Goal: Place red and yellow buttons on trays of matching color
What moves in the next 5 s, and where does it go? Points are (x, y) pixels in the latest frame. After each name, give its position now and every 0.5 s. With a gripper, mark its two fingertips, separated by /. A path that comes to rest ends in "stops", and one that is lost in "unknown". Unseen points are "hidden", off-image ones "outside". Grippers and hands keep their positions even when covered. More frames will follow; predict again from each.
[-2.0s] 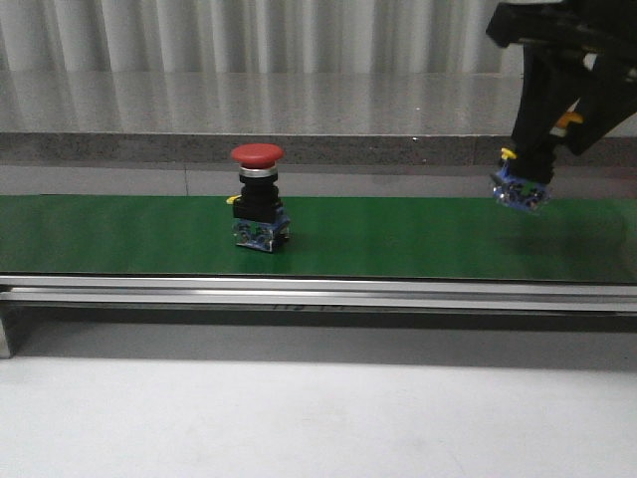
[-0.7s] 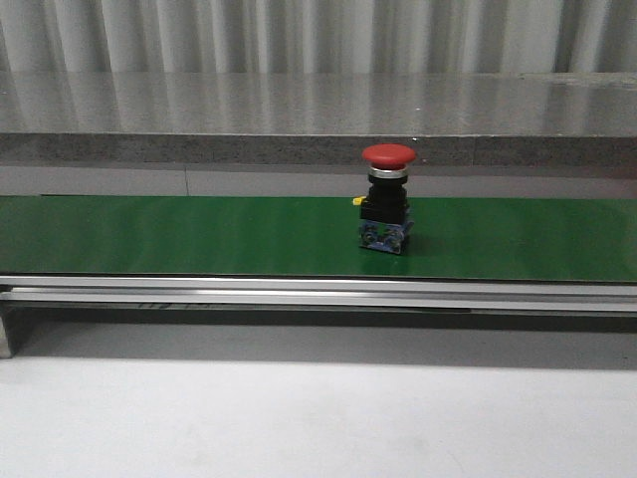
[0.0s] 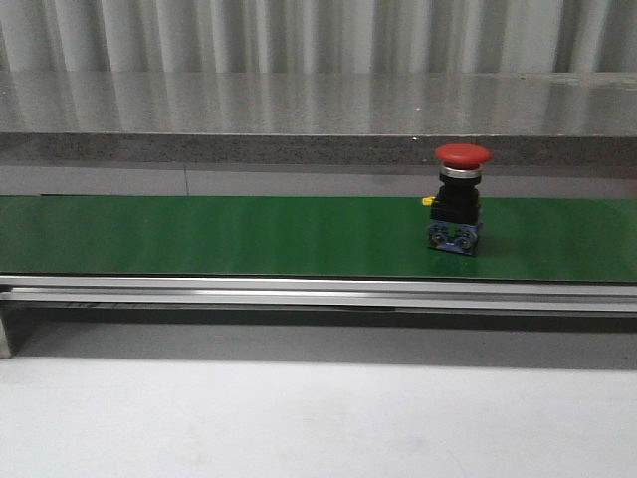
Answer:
red push button: (457, 200) (510, 200) (559, 201) (610, 201) hidden hidden hidden hidden hidden hidden hidden

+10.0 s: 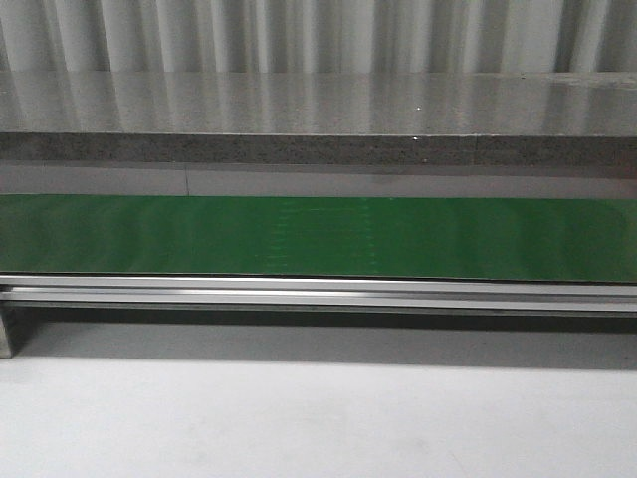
red push button: hidden hidden hidden hidden hidden hidden (53, 197) (103, 197) (154, 198) (203, 198) (253, 199)

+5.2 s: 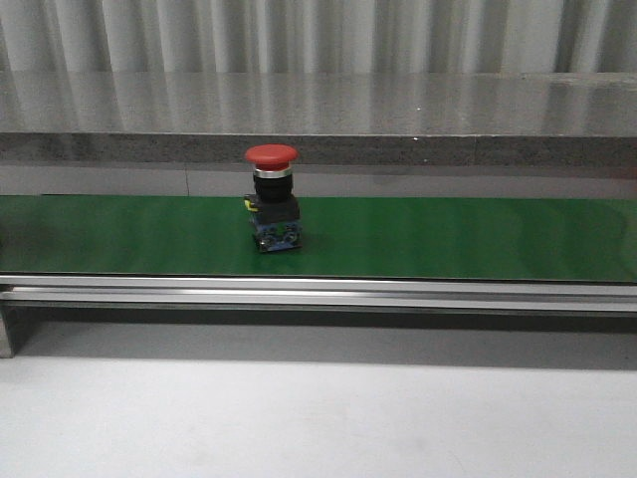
red push button: (274, 199) (321, 199) (370, 200) (421, 200) (475, 201) (506, 201) hidden hidden hidden hidden hidden
yellow push button: hidden (2, 194) (41, 193) (88, 193) (135, 193) (182, 193) (228, 194) (273, 194) (319, 194) (368, 195) (416, 195)
robot's right gripper: outside outside outside outside (490, 150)/(560, 152) (493, 176)/(529, 175) outside outside outside outside outside

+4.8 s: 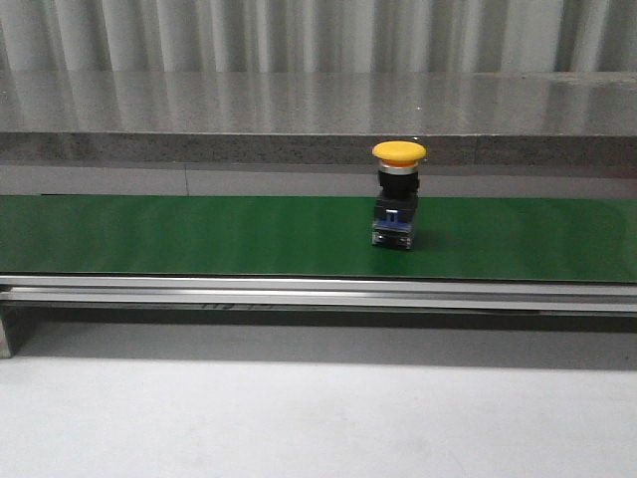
yellow push button: (397, 195) (445, 195) (496, 196) (547, 197) (598, 197) (626, 200) (635, 203) hidden hidden hidden hidden
robot's right gripper: outside outside outside outside outside (635, 149)/outside outside outside outside outside outside

